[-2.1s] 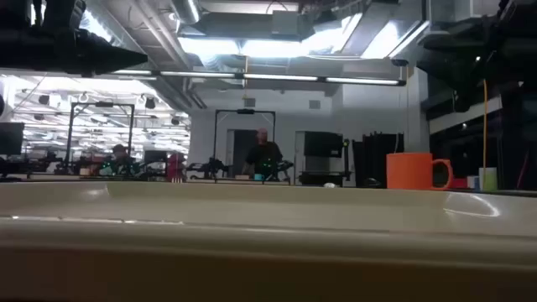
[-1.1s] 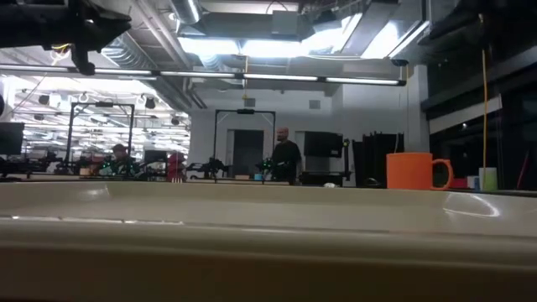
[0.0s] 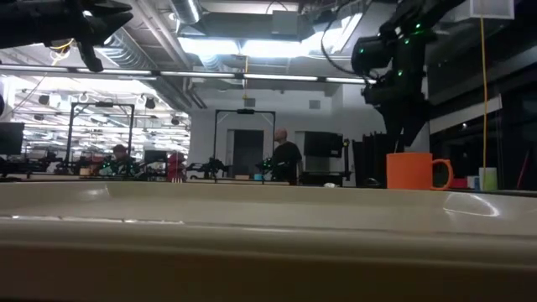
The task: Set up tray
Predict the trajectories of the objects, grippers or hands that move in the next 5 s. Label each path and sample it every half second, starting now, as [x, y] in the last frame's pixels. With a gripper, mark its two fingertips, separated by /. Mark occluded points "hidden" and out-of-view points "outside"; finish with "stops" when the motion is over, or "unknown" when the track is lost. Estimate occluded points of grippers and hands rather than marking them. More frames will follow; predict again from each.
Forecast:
orange mug: [412, 176] [413, 176] [407, 170] [357, 140] [262, 87] [200, 76] [188, 116] [180, 141] [179, 159] [174, 161] [173, 162]
right gripper: [393, 151]/[409, 147] [389, 164]/[401, 163] [387, 159]/[392, 157] [345, 124]/[350, 121] [261, 66]/[265, 63] [205, 53]/[209, 50] [192, 96]/[196, 93] [184, 120]/[188, 117] [185, 135]/[191, 130] [185, 112]/[189, 107] [189, 75]/[183, 69]

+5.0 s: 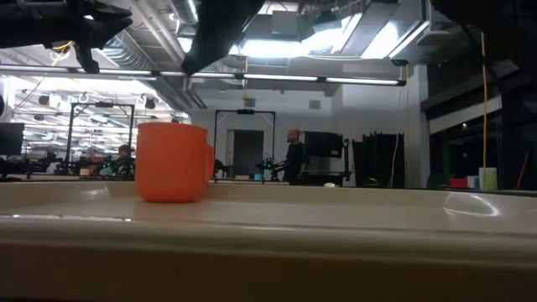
left gripper: [132, 13]/[133, 22] [132, 13]/[133, 23] [133, 14]/[133, 23] [133, 14]/[133, 23] [133, 13]/[133, 23] [133, 13]/[133, 23] outside outside [52, 46]/[62, 45] [27, 82]/[35, 82] [4, 126]/[7, 121]

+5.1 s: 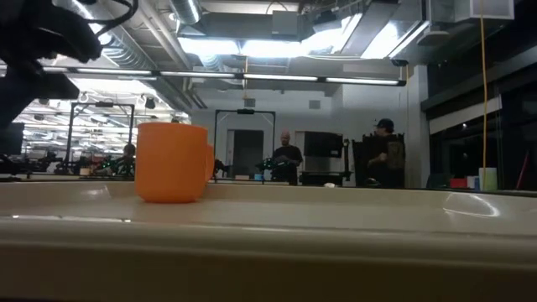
orange mug: [173, 162] [173, 162] [173, 162] [188, 163] stops
dark plate: hidden hidden hidden [3, 128] [37, 28] hidden hidden hidden [151, 35] [130, 169] [136, 177]
left gripper: [0, 134]/[2, 129] [0, 153]/[1, 147] [0, 171]/[0, 166] [0, 151]/[0, 147] outside outside outside outside outside [141, 153]/[146, 151] [146, 166]/[151, 164]

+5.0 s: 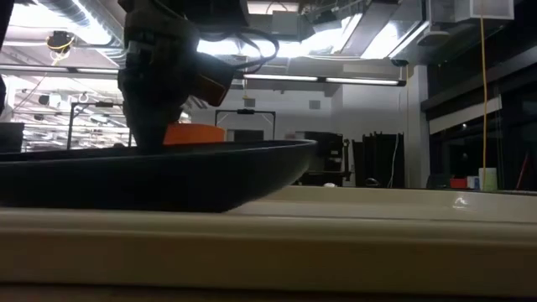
dark plate: [136, 177] [140, 182] [144, 187] [144, 187] [144, 187] [144, 187] [144, 187] [144, 187] [144, 187] [142, 187] [140, 187]
left gripper: [146, 166]/[151, 164] [146, 153]/[152, 152] [145, 140]/[153, 140] [149, 44]/[169, 65] outside outside outside outside outside outside outside

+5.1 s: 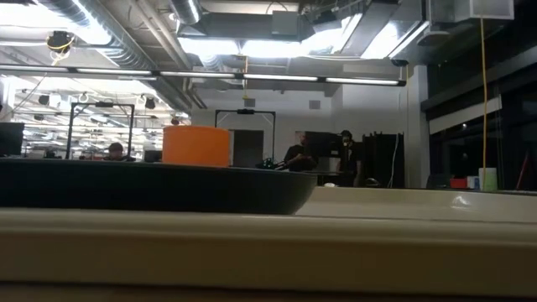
white ribbed bowl: hidden hidden hidden hidden hidden hidden [310, 3] [309, 4] [303, 7] [297, 8] [291, 7]

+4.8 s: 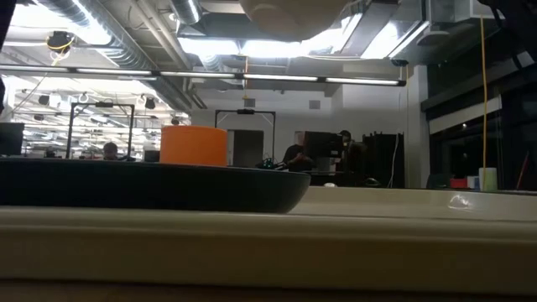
white ribbed bowl: [294, 8] [287, 4] [255, 12] hidden hidden hidden hidden [166, 56] [147, 100] [133, 108] [124, 113]
left gripper: outside outside outside outside outside outside outside outside [70, 61]/[99, 58] [31, 55]/[99, 62] [7, 51]/[99, 64]

